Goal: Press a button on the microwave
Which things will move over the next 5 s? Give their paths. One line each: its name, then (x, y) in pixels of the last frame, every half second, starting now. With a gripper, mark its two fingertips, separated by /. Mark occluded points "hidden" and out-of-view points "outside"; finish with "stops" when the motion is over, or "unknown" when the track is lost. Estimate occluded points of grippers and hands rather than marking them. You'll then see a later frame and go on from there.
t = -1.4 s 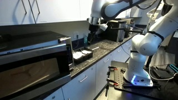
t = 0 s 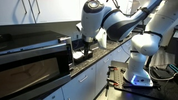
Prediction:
gripper: (87, 44)/(86, 54) (85, 45)/(85, 55) (80, 51)/(82, 59) (79, 51)/(79, 54) (79, 52)/(79, 52) (77, 54)/(78, 54) (75, 56)/(75, 56) (73, 57)/(73, 57) (72, 57)/(72, 57) (70, 57)/(70, 57) (67, 58)/(67, 58)

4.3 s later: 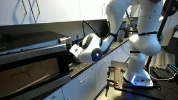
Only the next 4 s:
gripper: (71, 57)/(71, 57) (68, 58)/(68, 58) (67, 58)/(67, 59) (68, 58)/(68, 59) (68, 58)/(68, 59) (70, 62)/(70, 62) (82, 70)/(82, 70) (92, 63)/(92, 63) (98, 58)/(98, 59)

